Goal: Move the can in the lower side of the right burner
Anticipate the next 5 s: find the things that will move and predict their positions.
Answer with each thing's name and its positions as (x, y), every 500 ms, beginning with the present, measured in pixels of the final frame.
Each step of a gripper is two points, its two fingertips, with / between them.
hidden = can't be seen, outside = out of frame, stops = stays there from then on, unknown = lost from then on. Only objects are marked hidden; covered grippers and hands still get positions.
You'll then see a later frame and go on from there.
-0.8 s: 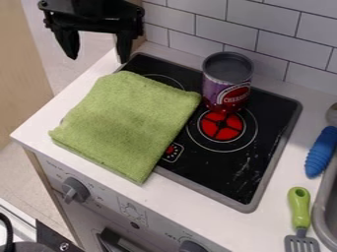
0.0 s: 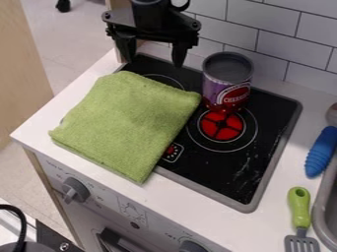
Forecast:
purple cherry can: (227, 83) (227, 83) (227, 83) (227, 83) (227, 83) (226, 91) (220, 114) (217, 141) (218, 148) (219, 150) (219, 152)
black robot gripper: (129, 62)/(178, 66) (155, 49)/(201, 56) (181, 37)/(224, 45) (209, 42)/(251, 51) (223, 52)/(263, 63) (215, 67)/(256, 78) (208, 93)/(250, 104) (205, 115)/(247, 126) (188, 101)/(232, 111) (166, 79)/(212, 87) (153, 66)/(200, 73)

